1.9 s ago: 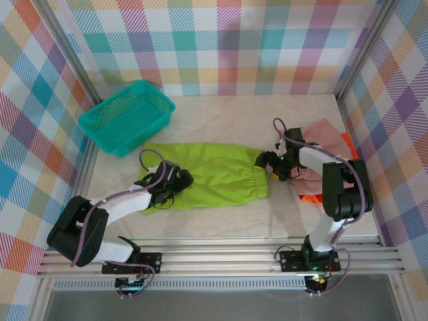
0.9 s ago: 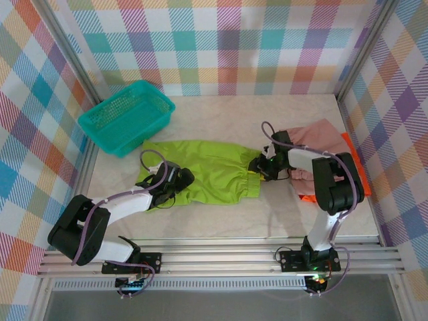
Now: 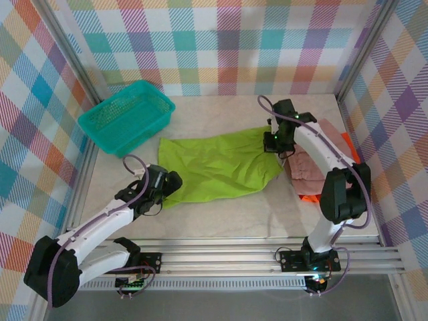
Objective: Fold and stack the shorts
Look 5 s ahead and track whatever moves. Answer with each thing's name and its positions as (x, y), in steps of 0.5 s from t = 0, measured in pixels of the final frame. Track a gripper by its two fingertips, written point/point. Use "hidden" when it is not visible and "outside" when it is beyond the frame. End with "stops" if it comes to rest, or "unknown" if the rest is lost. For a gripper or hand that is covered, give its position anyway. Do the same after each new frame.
lime green shorts: (215, 167) (242, 160) (237, 164) (228, 166) (224, 167) (226, 170) (227, 173) (224, 175) (220, 178) (217, 179) (217, 177)
robot's left gripper: (156, 192)/(175, 179) (155, 192)/(174, 179) (155, 196)/(174, 183) (166, 194)/(183, 181) (187, 189)/(199, 181) (202, 192)/(202, 191) (216, 206)/(218, 206) (222, 205)/(224, 204) (218, 203)/(224, 202) (212, 202)/(224, 199) (194, 199)/(212, 192)
robot's right gripper: (267, 150)/(269, 150) (285, 131)/(286, 130) (266, 132)/(268, 131) (242, 138)/(243, 137) (243, 137)/(244, 136) (246, 135)/(247, 134) (250, 128)/(251, 127) (234, 138)/(236, 137) (224, 149)/(225, 148) (209, 165)/(213, 163) (189, 159)/(206, 158)

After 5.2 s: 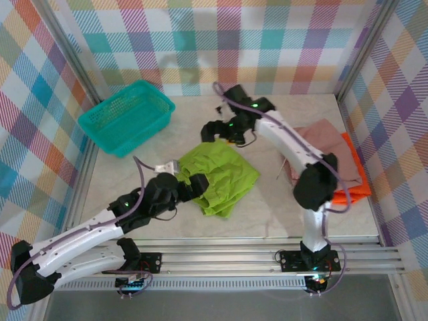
lime green shorts: (217, 177) (217, 177) (216, 177) (215, 176) (215, 175) (215, 175) (215, 175) (216, 174) (220, 170) (229, 164) (255, 159)
robot's left gripper: (187, 187)/(206, 179) (206, 169)/(224, 159) (194, 176)/(211, 166) (192, 175)/(209, 167) (193, 174)/(210, 166) (193, 173)/(210, 166) (193, 173)/(210, 166) (193, 173)/(210, 165) (192, 174)/(209, 166) (177, 169)/(195, 161) (178, 172)/(195, 163)
robot's right gripper: (205, 141)/(225, 143) (238, 145)/(257, 151) (235, 141)/(253, 145) (231, 143)/(245, 150) (224, 152)/(237, 159) (219, 158)/(232, 164) (232, 152)/(246, 158) (222, 159)/(234, 164) (229, 162)/(229, 162) (243, 147)/(245, 146) (266, 136)/(267, 136)

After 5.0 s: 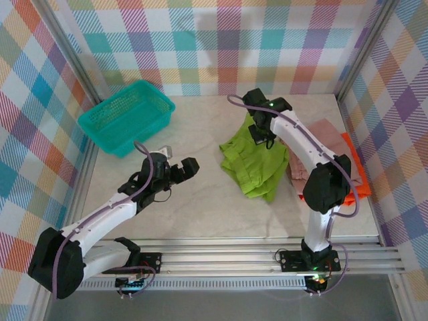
lime green shorts: (255, 159) (280, 142) (296, 145) (313, 148) (317, 151) (319, 153) (320, 152) (321, 151) (321, 150) (321, 148) (320, 146)
robot's left gripper: (178, 172)/(195, 163) (181, 170)/(197, 162) (182, 170)/(198, 161) (184, 171)/(201, 163) (183, 171)/(200, 163) (181, 171)/(198, 162) (177, 171)/(195, 162) (147, 157)/(171, 151) (129, 164)/(154, 158) (122, 160)/(146, 153) (132, 162)/(154, 158)
robot's right gripper: (266, 136)/(267, 136) (282, 120)/(283, 119) (313, 117)/(314, 116) (340, 129)/(342, 128) (345, 131)/(364, 125) (305, 129)/(328, 137) (293, 153)/(305, 170) (296, 134)/(313, 142) (285, 160)/(305, 162) (282, 153)/(303, 152) (282, 152)/(303, 151)

